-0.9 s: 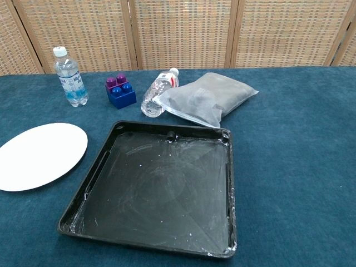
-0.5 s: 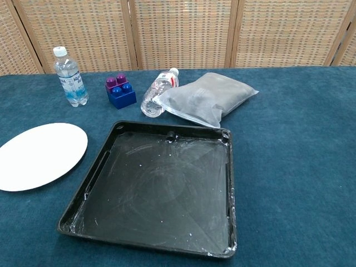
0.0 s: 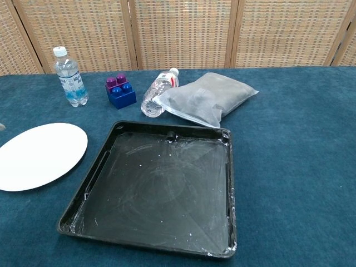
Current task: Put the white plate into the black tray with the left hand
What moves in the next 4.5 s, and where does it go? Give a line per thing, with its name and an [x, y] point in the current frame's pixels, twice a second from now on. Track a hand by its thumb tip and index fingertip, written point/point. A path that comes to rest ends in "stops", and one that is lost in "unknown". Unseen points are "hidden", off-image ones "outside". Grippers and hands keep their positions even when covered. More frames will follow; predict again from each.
white round plate: [38, 157] [38, 157] [39, 156] [41, 151] [40, 133] [53, 77] [122, 106] [146, 149] [151, 177] [151, 181]
left robot hand: [0, 186]/[4, 128] [7, 192]/[17, 150] [16, 194]/[28, 164] [19, 181]/[24, 168] [10, 139]/[11, 134] [12, 71]/[14, 63] [79, 100]/[82, 92] [106, 158]/[119, 116] [76, 164]/[94, 86] [20, 121]/[32, 27]

